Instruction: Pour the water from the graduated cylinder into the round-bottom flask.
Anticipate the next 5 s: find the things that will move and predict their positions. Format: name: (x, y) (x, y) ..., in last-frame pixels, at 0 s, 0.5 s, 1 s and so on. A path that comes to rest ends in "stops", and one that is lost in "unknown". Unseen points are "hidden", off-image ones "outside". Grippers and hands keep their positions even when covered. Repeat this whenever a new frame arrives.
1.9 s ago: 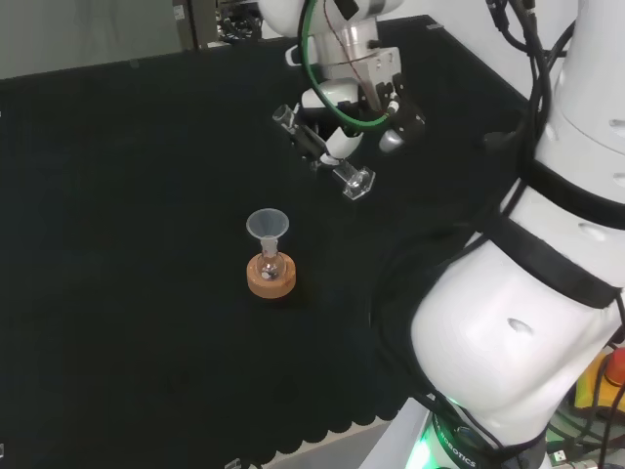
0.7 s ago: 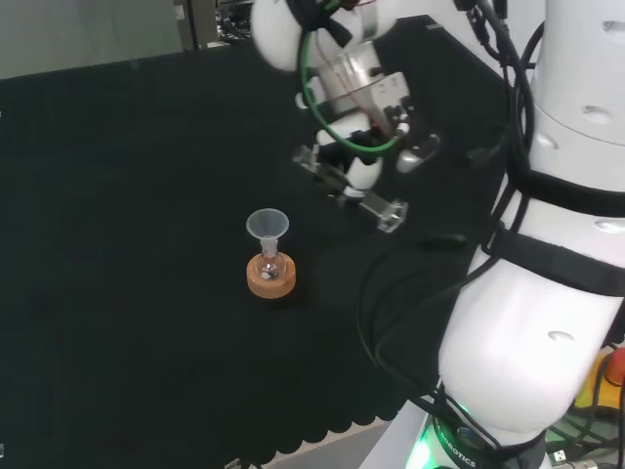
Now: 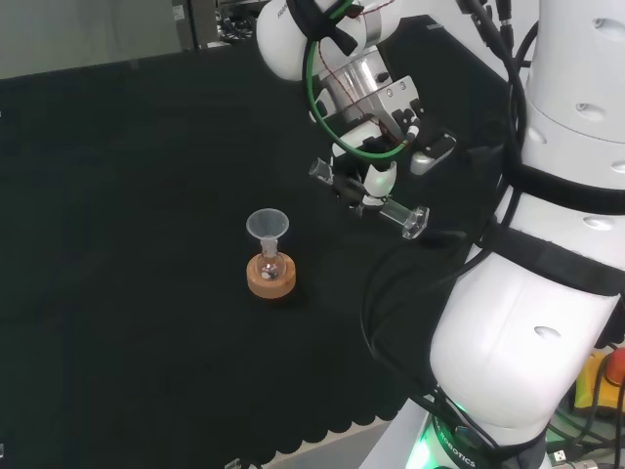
clear glass graduated cylinder: (369, 197) (363, 202) (351, 215) (343, 222) stops
robot's hand: (361, 210) (357, 217) (345, 231) (339, 237) (335, 239) (338, 238) (342, 237) stops

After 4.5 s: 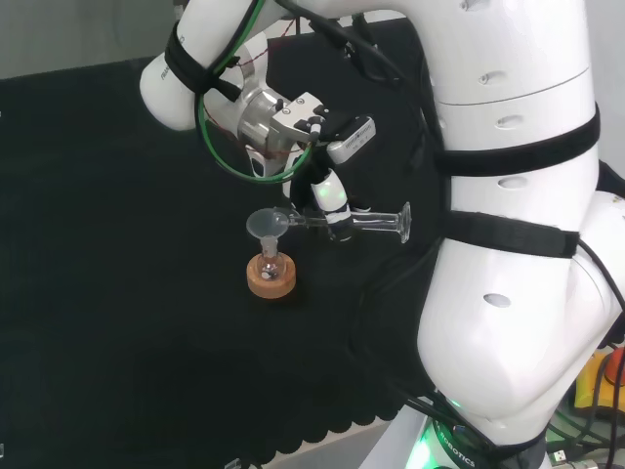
clear glass graduated cylinder: (343, 220) (342, 219) (341, 218) (340, 218) (338, 217) (339, 215) (337, 214) (336, 213) (334, 209) (332, 204) (329, 190)
robot's hand: (341, 234) (342, 234) (343, 234) (342, 232) (338, 231) (340, 229) (338, 230) (336, 228) (333, 224) (330, 218) (325, 204)

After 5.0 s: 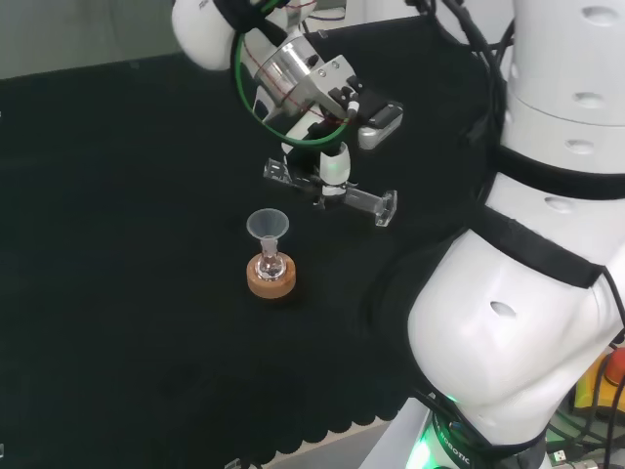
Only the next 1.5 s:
clear glass graduated cylinder: (329, 190) (332, 180) (335, 170) (338, 160)
robot's hand: (325, 204) (328, 189) (336, 183) (330, 172)

